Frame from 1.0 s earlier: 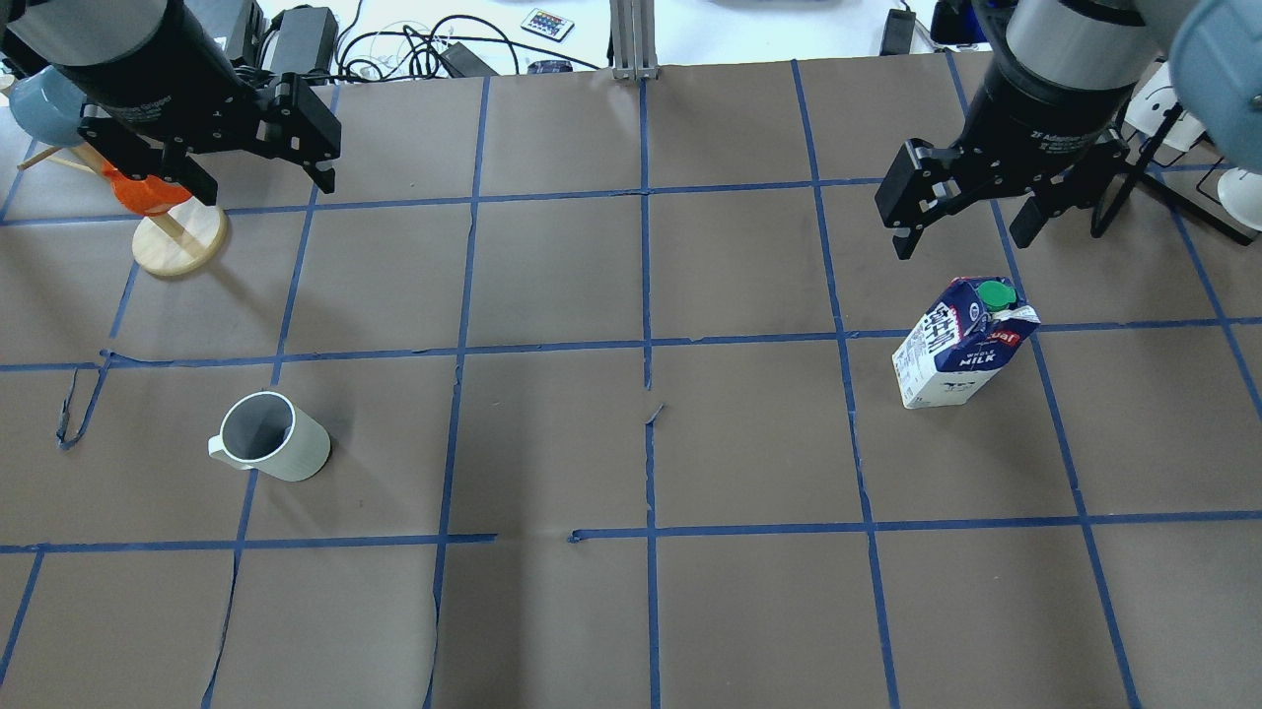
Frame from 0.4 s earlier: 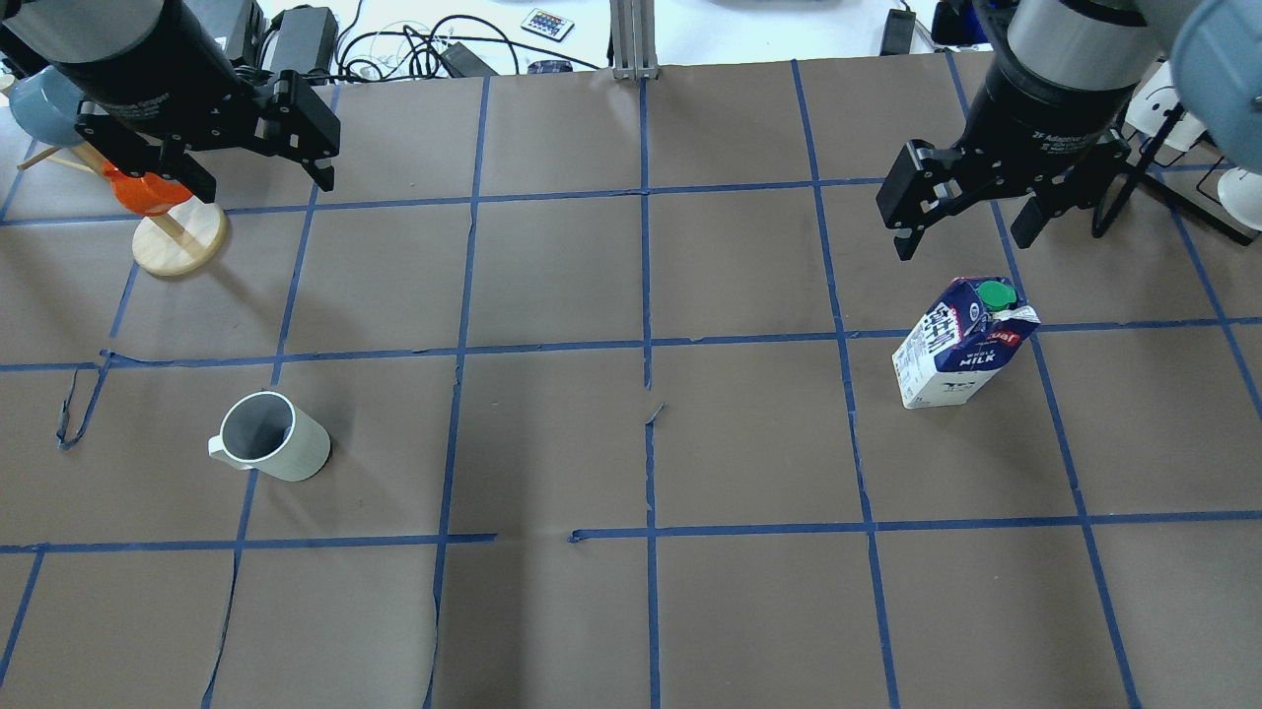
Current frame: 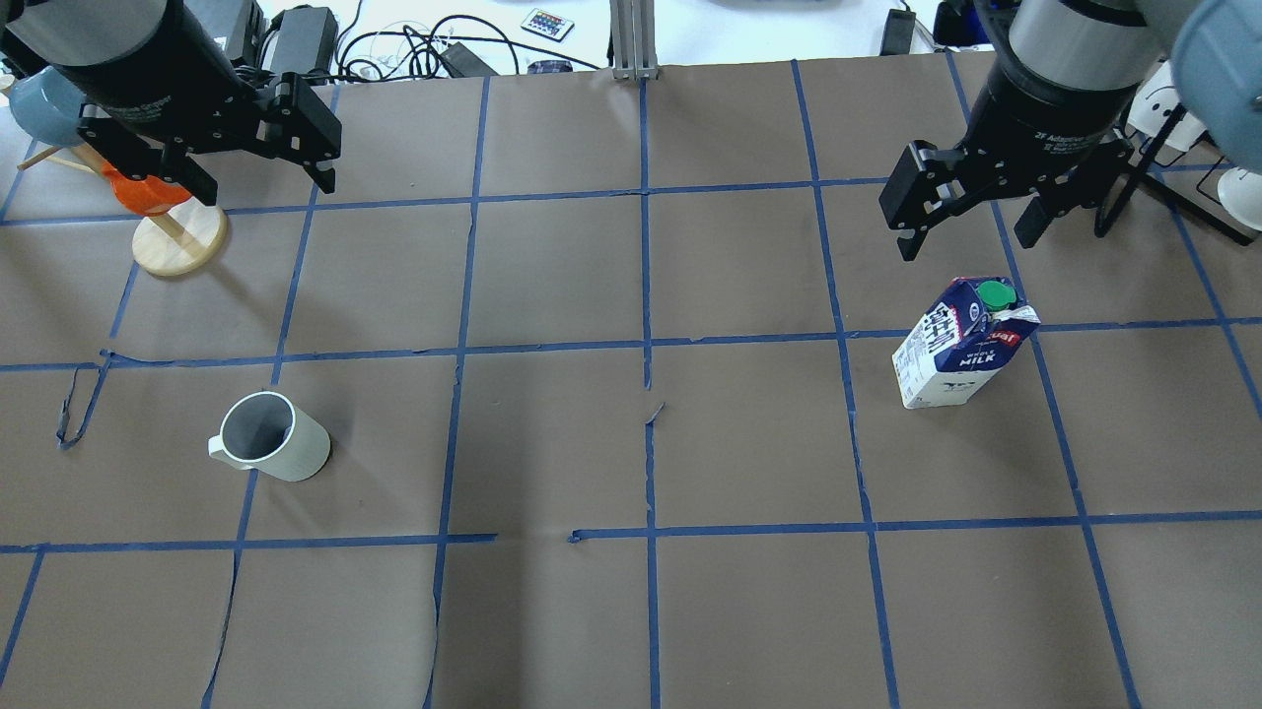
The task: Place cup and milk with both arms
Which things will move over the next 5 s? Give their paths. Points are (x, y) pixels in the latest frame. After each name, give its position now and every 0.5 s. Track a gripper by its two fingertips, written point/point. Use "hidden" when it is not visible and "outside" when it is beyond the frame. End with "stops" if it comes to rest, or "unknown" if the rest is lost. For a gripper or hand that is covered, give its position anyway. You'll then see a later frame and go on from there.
white mug: (272, 435) (272, 435) (272, 435) (272, 435) (272, 435) (272, 435) (272, 435) (271, 436) (269, 439) (303, 422) (351, 398)
robot's left gripper: (219, 197)/(327, 184) (217, 199)/(325, 185) (217, 203)/(325, 187) (214, 204)/(323, 188) (215, 211)/(323, 196) (226, 285)/(326, 268) (240, 380)/(326, 358) (257, 425)/(334, 413) (286, 435)/(313, 430) (303, 411)/(306, 410) (379, 383)/(382, 382)
robot's right gripper: (911, 252)/(1020, 241) (913, 254)/(1022, 242) (914, 254)/(1023, 242) (918, 249)/(1027, 237) (971, 241)/(1078, 221) (987, 250)/(1088, 236) (970, 290)/(1063, 279) (961, 306)/(1050, 300) (958, 299)/(1042, 292) (960, 300)/(1037, 294) (962, 301)/(1024, 298)

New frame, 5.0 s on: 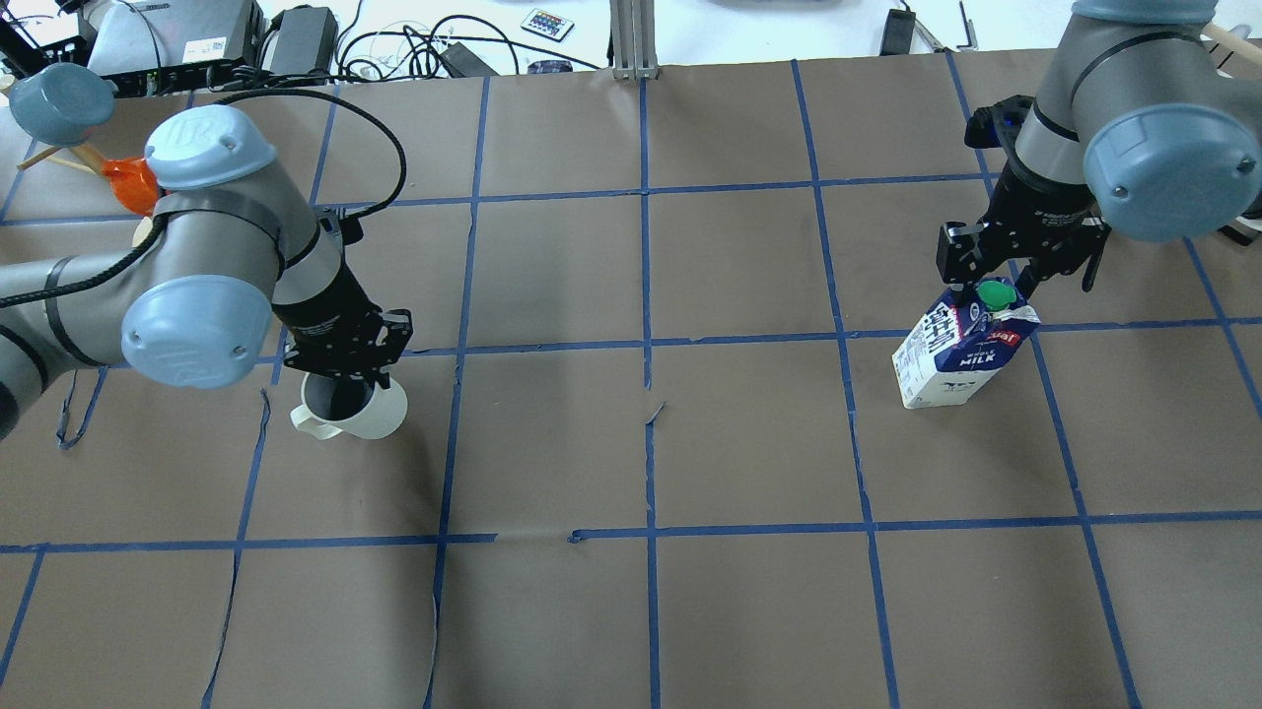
white mug: (351, 398) (466, 396) (578, 399) (642, 408) stops
blue and white milk carton: (962, 343) (965, 333) (969, 321) (973, 310) (970, 311) (897, 326) (799, 351) (758, 364) (736, 374) (729, 378) (728, 380)
robot's left gripper: (379, 383)/(382, 382) (491, 367)/(494, 365) (614, 367)/(616, 365) (680, 389)/(682, 387) (654, 372)/(692, 341) (524, 290)/(597, 248) (350, 226)/(446, 203) (313, 209)/(414, 198) (303, 203)/(404, 195) stops
robot's right gripper: (962, 301)/(1024, 298) (968, 301)/(1004, 299) (975, 280)/(1011, 278) (981, 266)/(1018, 264) (977, 270)/(1014, 268) (905, 278)/(941, 279) (798, 309)/(835, 310) (750, 328)/(786, 330) (724, 336)/(760, 338) (714, 339)/(772, 342) (728, 291)/(816, 295)

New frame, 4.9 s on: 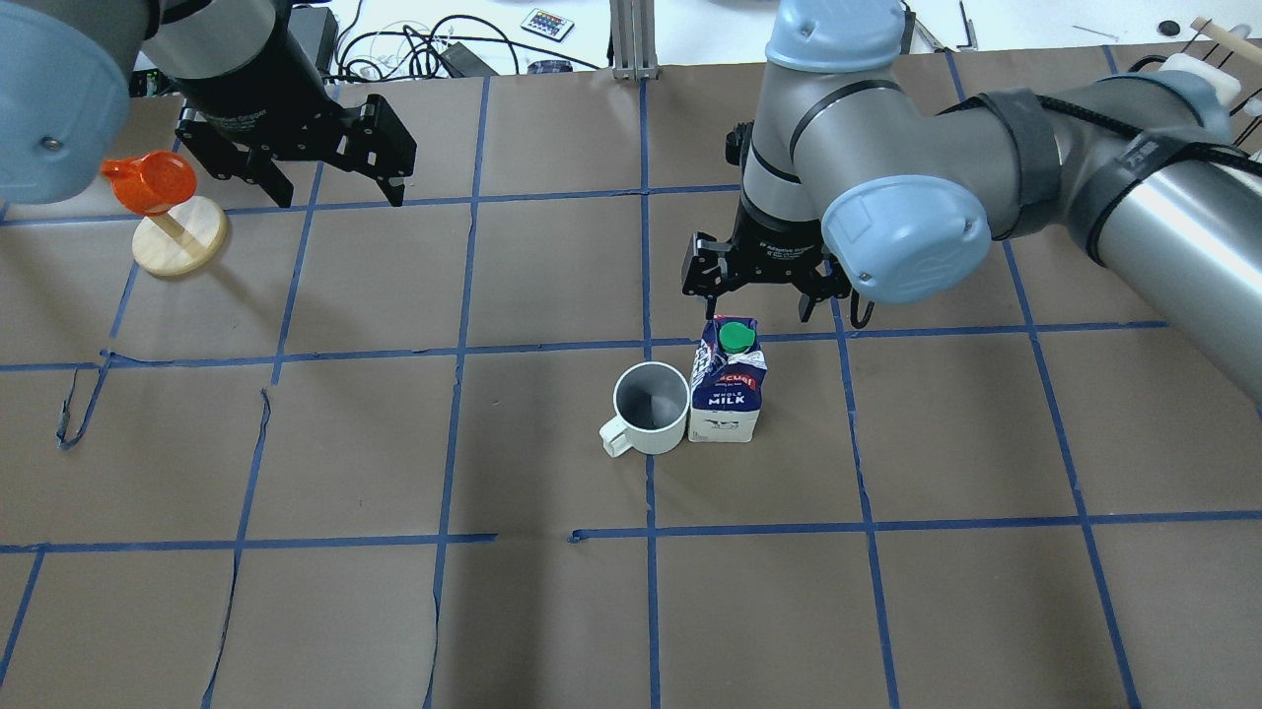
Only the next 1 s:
robot's right gripper: (715, 314)/(801, 317) (786, 229)/(880, 234) (879, 223)/(984, 218)

